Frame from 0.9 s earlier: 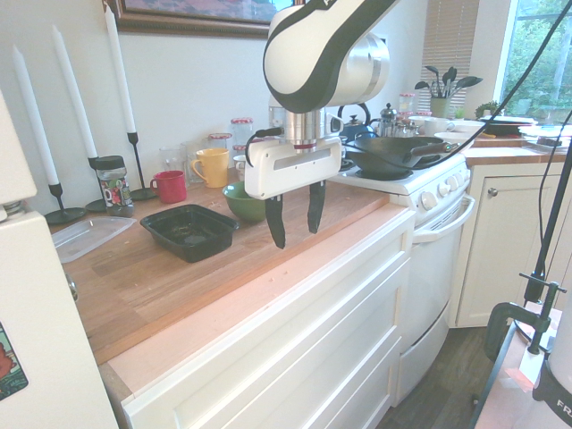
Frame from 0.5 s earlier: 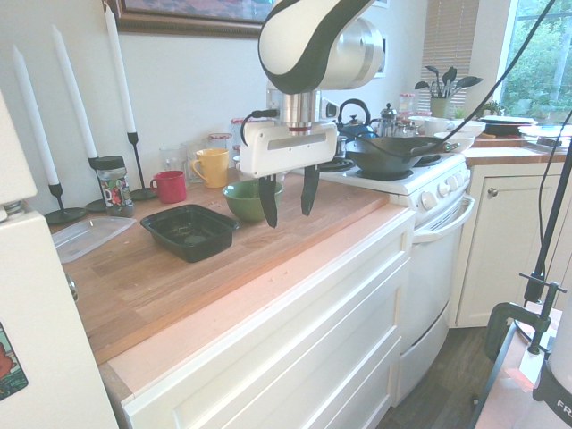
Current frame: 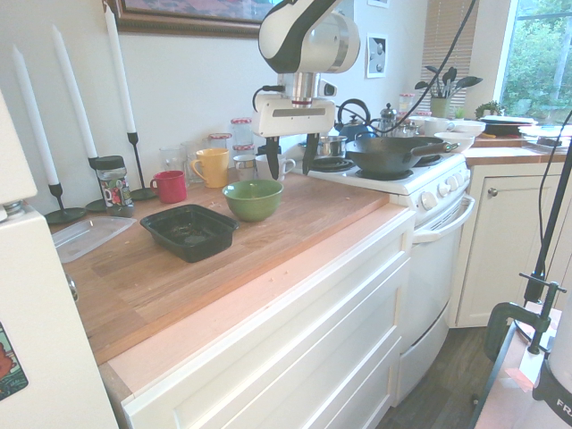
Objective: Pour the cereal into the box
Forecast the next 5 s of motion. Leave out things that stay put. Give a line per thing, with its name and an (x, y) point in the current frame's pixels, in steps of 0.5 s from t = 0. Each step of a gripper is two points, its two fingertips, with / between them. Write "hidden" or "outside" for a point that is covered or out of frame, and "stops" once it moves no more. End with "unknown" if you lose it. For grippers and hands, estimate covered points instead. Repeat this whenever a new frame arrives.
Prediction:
green bowl: (253, 199) (253, 199) (258, 199) (263, 199) (266, 198) (262, 190) (253, 179) (221, 159) (198, 164) (193, 155) (189, 164)
brown cereal flakes: hidden hidden hidden hidden hidden hidden (251, 186) (222, 169) (200, 176) (197, 175) (196, 196)
robot gripper: (275, 180)/(305, 175) (275, 188)/(303, 184) (276, 201)/(304, 203) (279, 204)/(301, 208) (282, 204)/(295, 207) (280, 193)/(291, 193) (272, 179)/(281, 177) (244, 157)/(252, 152) (219, 153)/(224, 147) (206, 129)/(211, 126) (200, 137)/(205, 134)

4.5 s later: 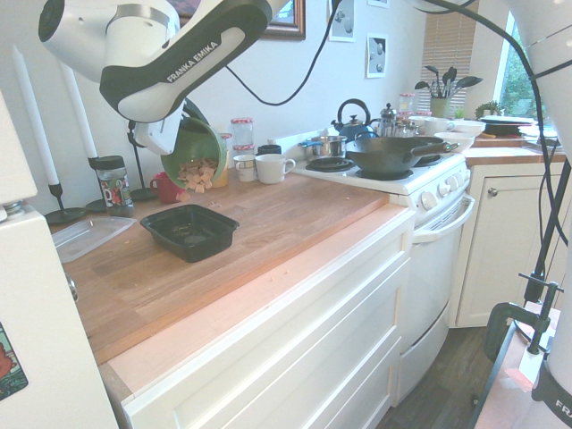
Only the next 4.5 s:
green bowl: (193, 155) (189, 164) (185, 173) (181, 182) (216, 170) (234, 169) (246, 178) (262, 187) (278, 196) (283, 194)
brown cereal flakes: (197, 175) (196, 196) (195, 216) (194, 237) stops
robot gripper: (206, 129)/(211, 126) (200, 137)/(205, 134) (194, 145)/(198, 142) (188, 153)/(192, 149) (230, 160)/(237, 155) (250, 170)/(257, 167) (261, 179)/(268, 179) (277, 188)/(283, 188) (292, 197)/(299, 197) (298, 195)/(305, 195)

